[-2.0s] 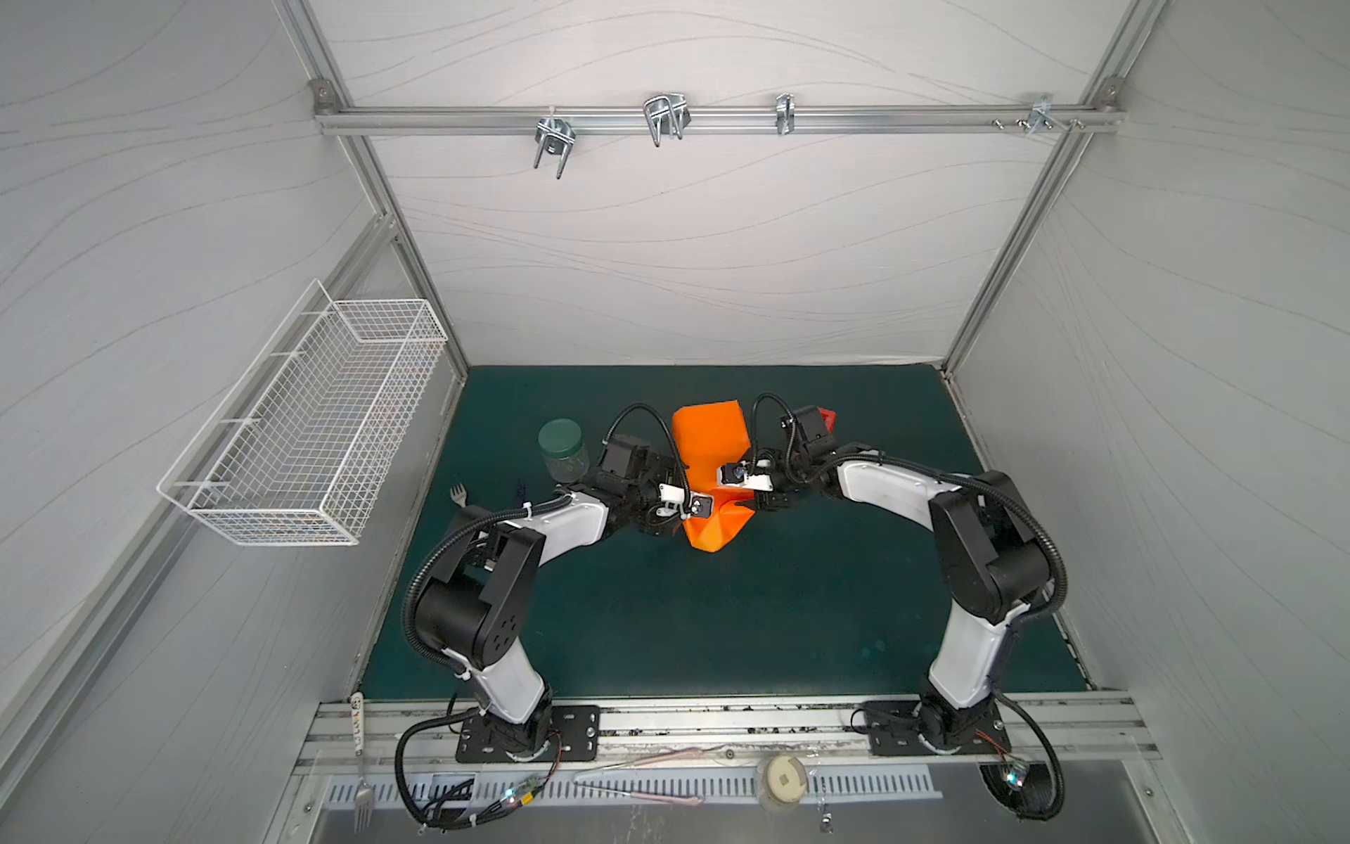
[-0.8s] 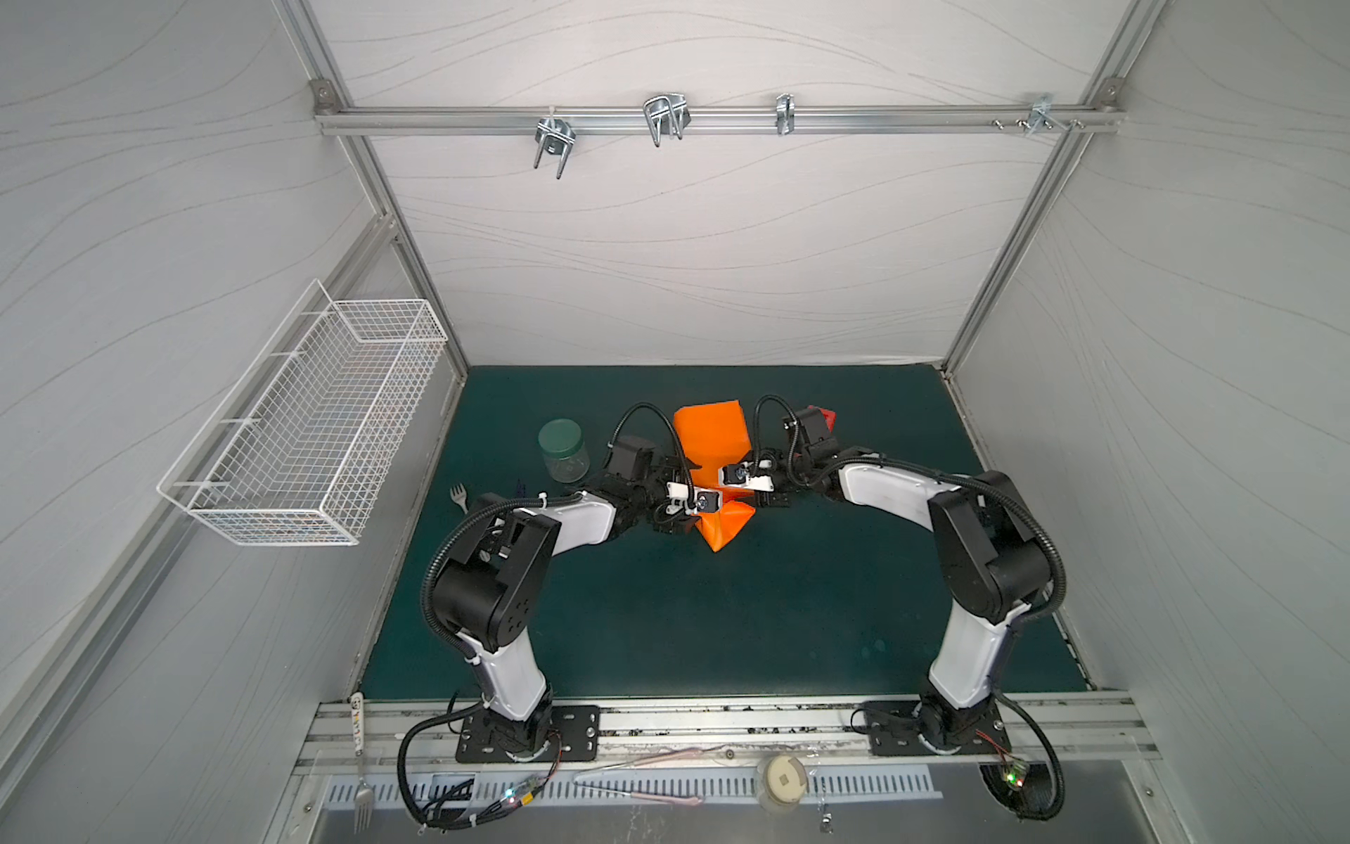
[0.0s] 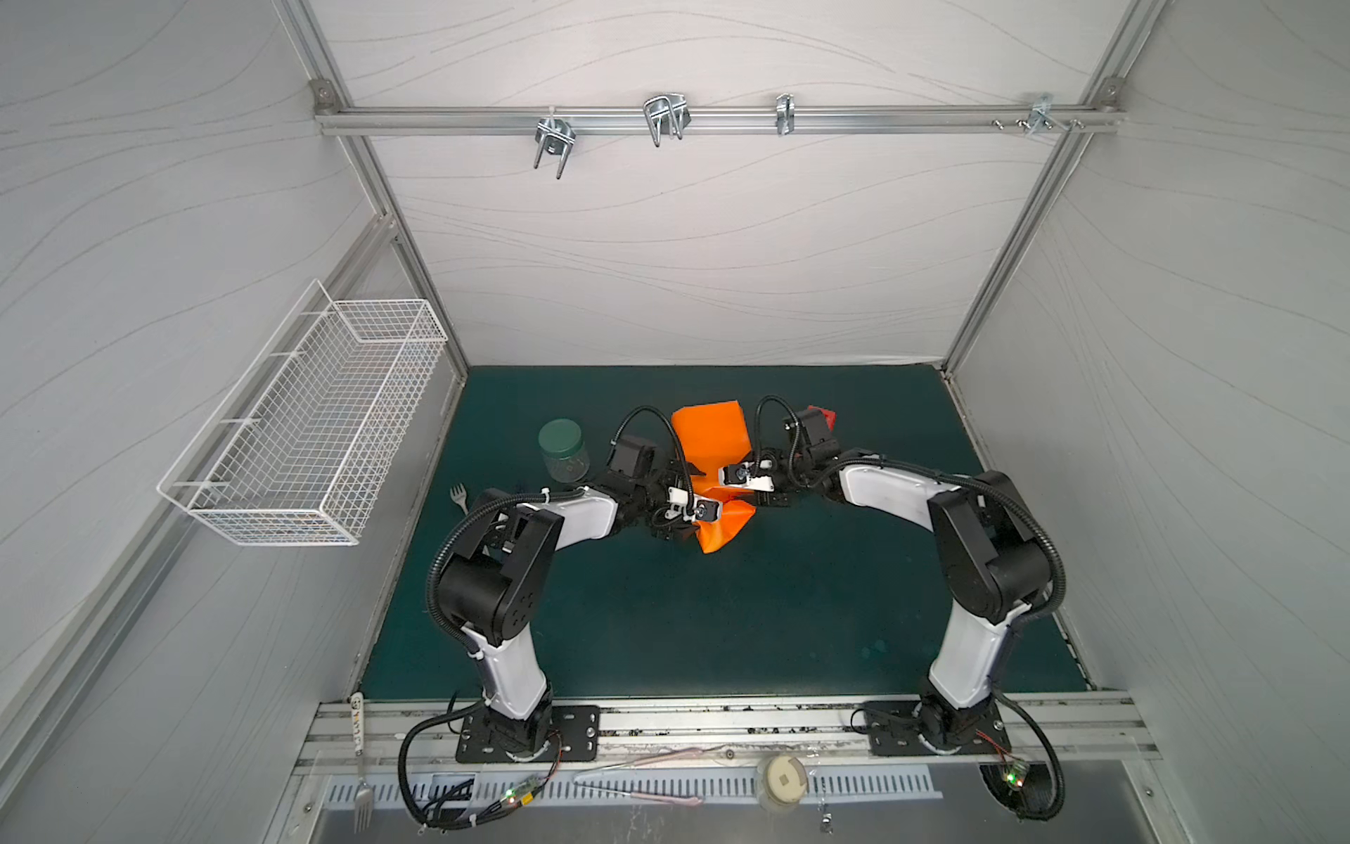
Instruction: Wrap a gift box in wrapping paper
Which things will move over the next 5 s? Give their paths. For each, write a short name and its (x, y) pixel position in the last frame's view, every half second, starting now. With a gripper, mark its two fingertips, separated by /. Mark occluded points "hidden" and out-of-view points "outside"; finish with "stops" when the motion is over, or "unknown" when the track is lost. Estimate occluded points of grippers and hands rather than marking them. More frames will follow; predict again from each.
right gripper: (745, 460)/(745, 494) (745, 460)/(745, 494) (745, 460)/(745, 494) (745, 460)/(745, 494) (747, 460)/(747, 494) (755, 464)/(753, 498) (767, 486)/(762, 520) (770, 511)/(767, 542) (773, 509)/(772, 539) (784, 492)/(785, 523) (784, 471)/(788, 504)

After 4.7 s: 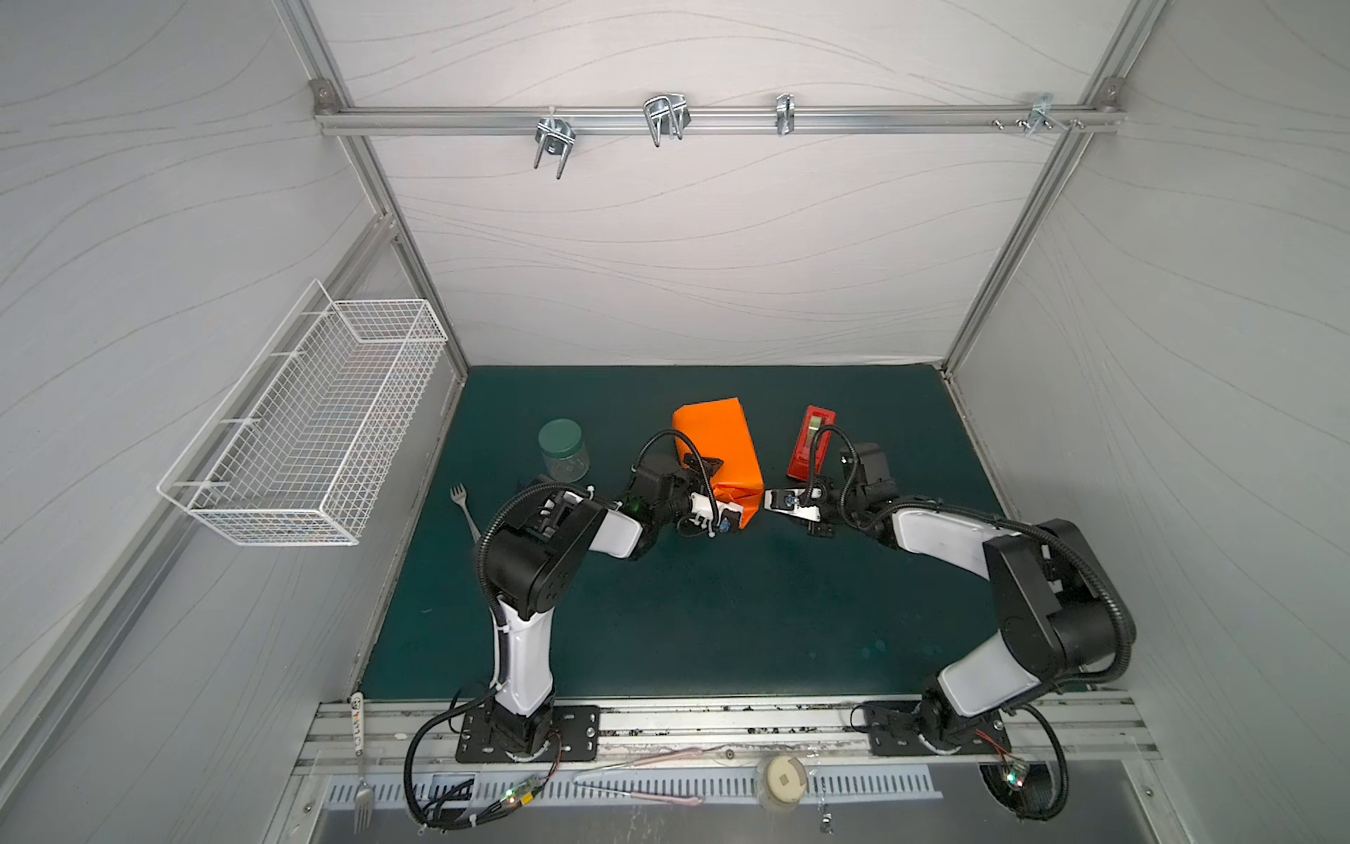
left gripper: (723, 462)/(715, 500) (725, 465)/(715, 503) (727, 468)/(716, 506) (733, 471)/(721, 511) (744, 477)/(730, 517) (754, 482)/(738, 523) (759, 488)/(741, 526) (755, 488)/(738, 526) (727, 467)/(718, 507) (718, 459)/(713, 497) (713, 456)/(710, 494)
right gripper: (789, 487)/(791, 521) (779, 457)/(785, 489) (756, 452)/(770, 475) (745, 456)/(764, 475) stops

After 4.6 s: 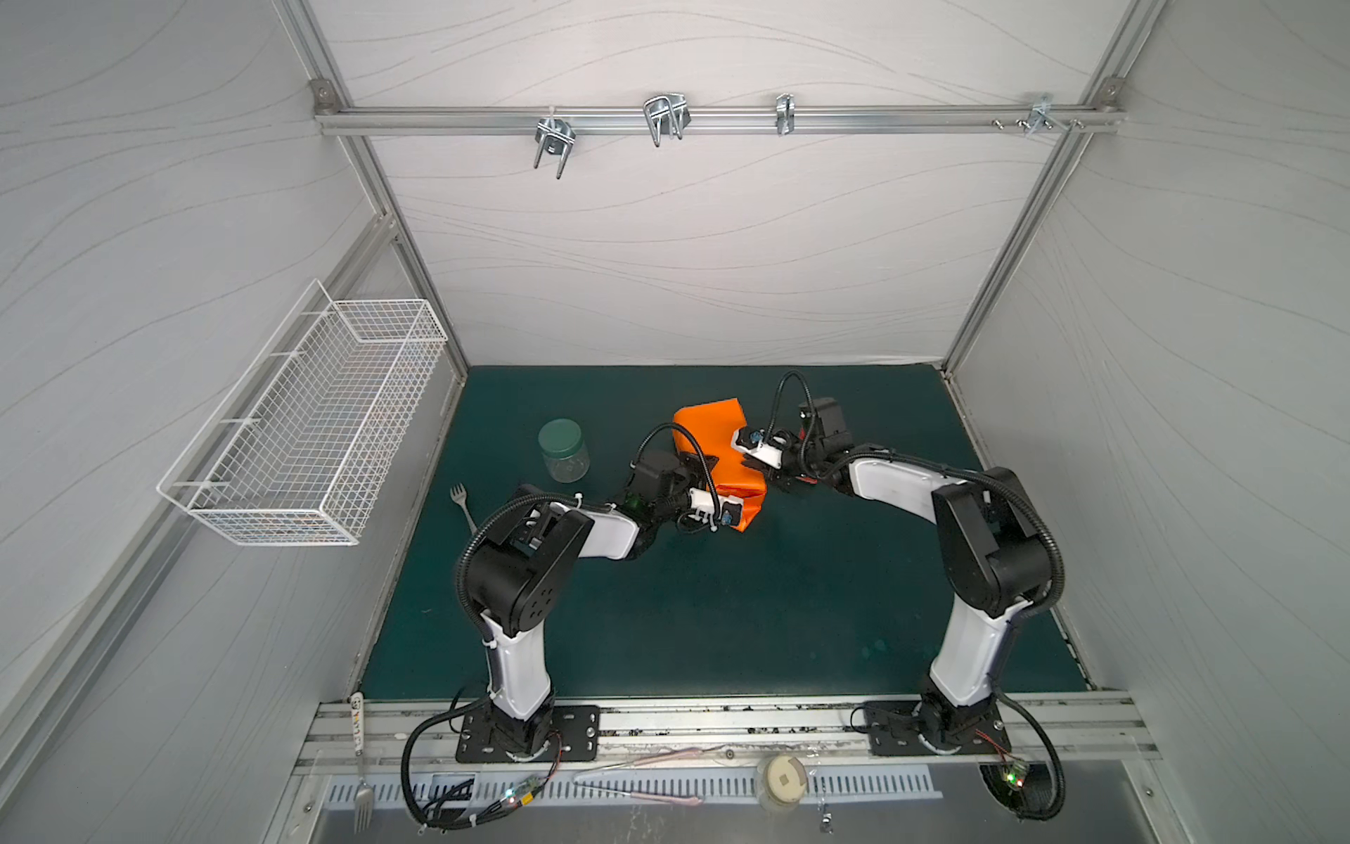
right gripper: (745, 458)/(764, 477) (745, 459)/(764, 477) (746, 459)/(764, 477) (747, 460)/(764, 477) (747, 462)/(764, 477) (743, 478)/(757, 495) (739, 497)/(749, 518) (734, 517)/(740, 540) stops

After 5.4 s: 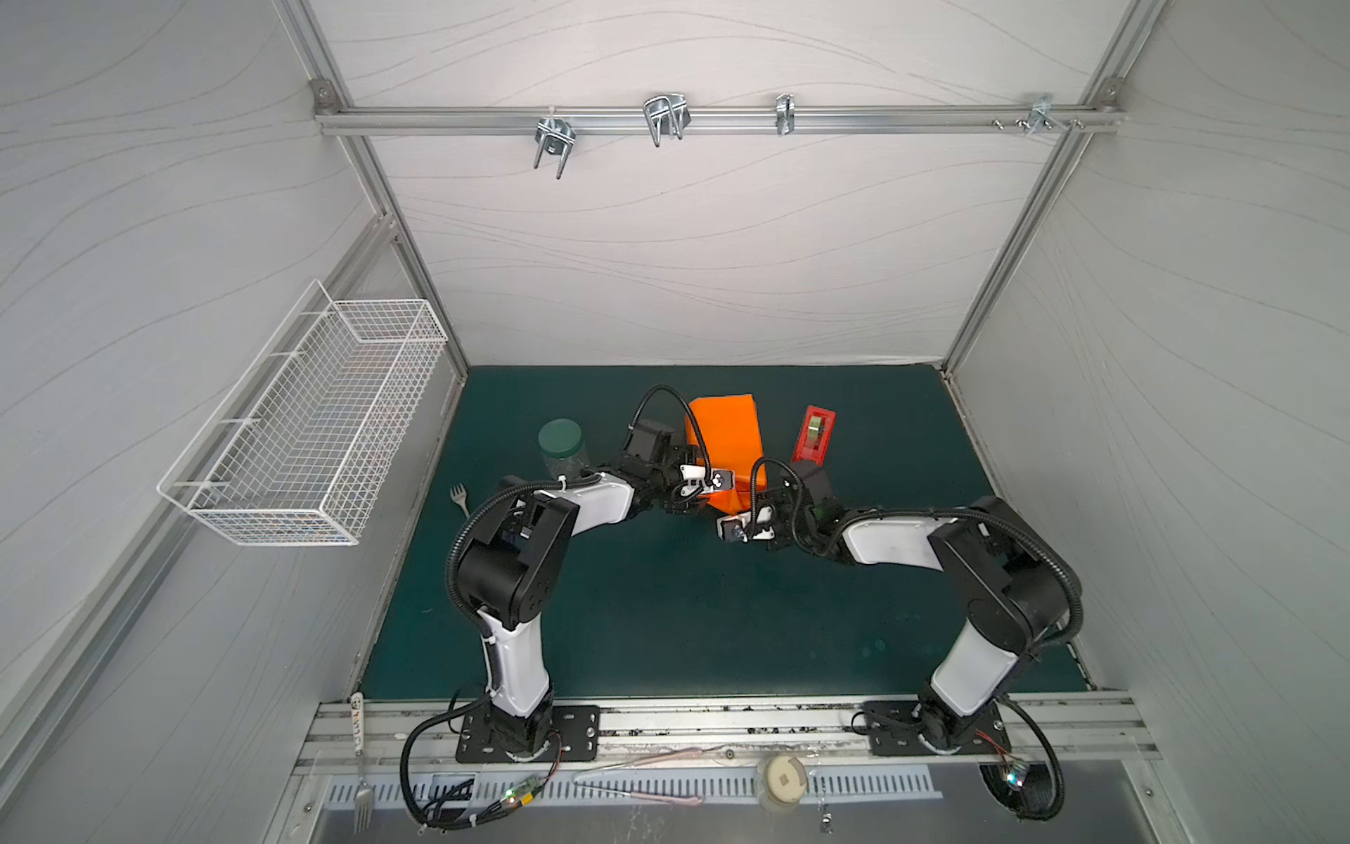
gift box in orange wrapping paper: (728, 449) (728, 447) (728, 445) (728, 443) (728, 441) (729, 443) (729, 444) (728, 446) (717, 473) (712, 487) (711, 487)
left gripper: (702, 452)/(707, 483) (704, 452)/(704, 485) (705, 452)/(701, 486) (709, 452)/(700, 488) (718, 452)/(706, 486) (714, 444)/(705, 471) (709, 435)/(703, 455) (708, 434)/(704, 449) (705, 468)/(700, 482) (683, 486)/(679, 502) (657, 486)/(650, 503)
right gripper: (749, 500)/(749, 527) (755, 495)/(753, 522) (761, 490)/(758, 517) (766, 484)/(762, 512) (766, 473)/(765, 503) (759, 455)/(762, 478) (751, 437)/(759, 452) (739, 434)/(753, 444) (725, 473)/(743, 482) (752, 505)/(764, 526) (744, 535)/(751, 564)

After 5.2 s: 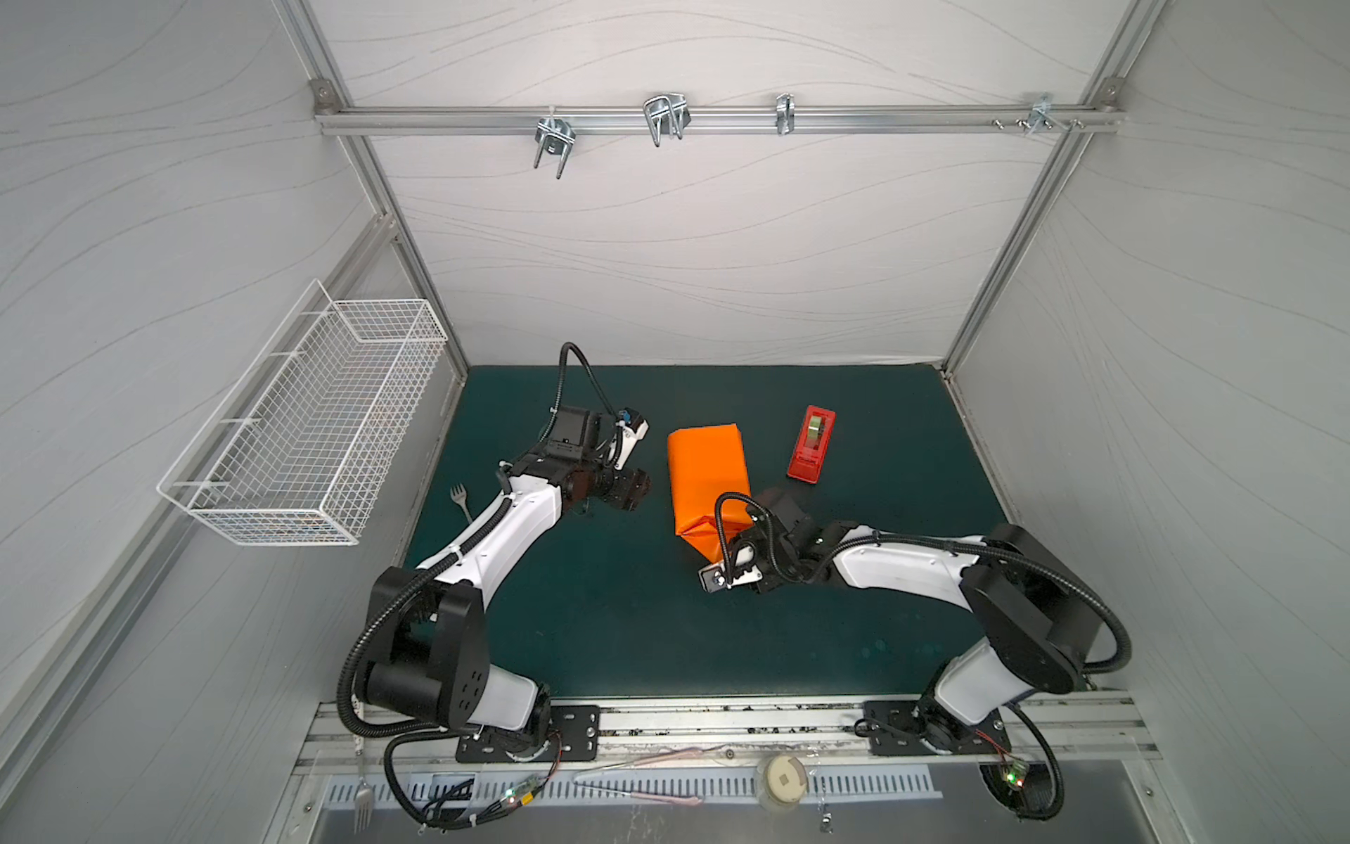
left gripper: (650, 485)/(641, 502) (650, 485)/(641, 502) (653, 482)/(645, 501) (669, 497)/(675, 534) (697, 488)/(690, 537) (697, 497)/(684, 540) (704, 492)/(689, 534) stops
right gripper: (732, 546)/(738, 576) (723, 549)/(732, 574) (725, 547)/(732, 574) (740, 526)/(738, 557) (746, 521)/(744, 552) (745, 519)/(741, 551) (749, 513)/(744, 545) stops

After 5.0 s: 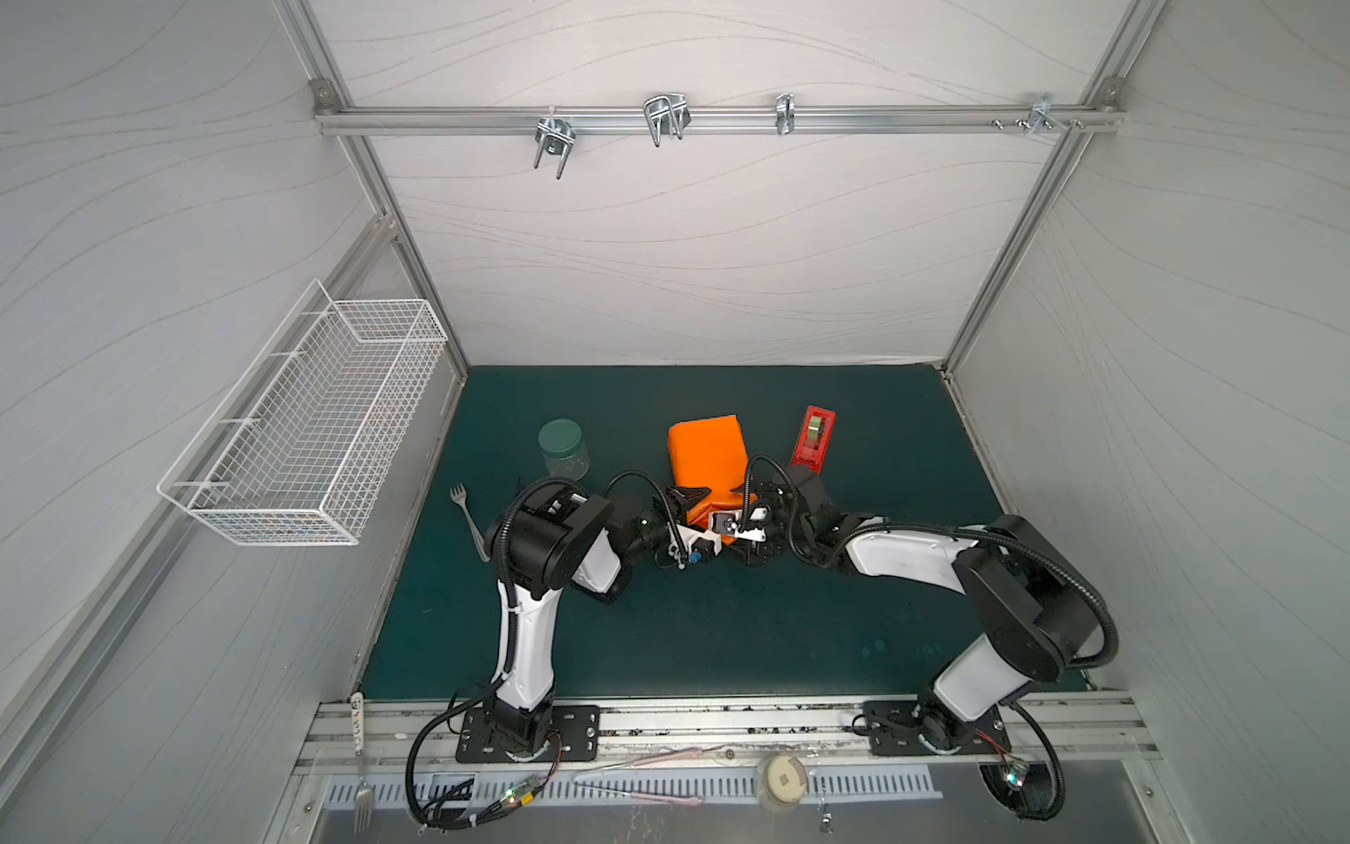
right gripper: (745, 506)/(740, 540) (737, 491)/(734, 533) (735, 485)/(734, 528) (735, 485)/(736, 525) (736, 485)/(738, 523) (736, 485)/(738, 523) (749, 494)/(747, 527) (776, 494)/(793, 509) (792, 482)/(808, 496) (757, 511)/(767, 533) (740, 500)/(738, 536)

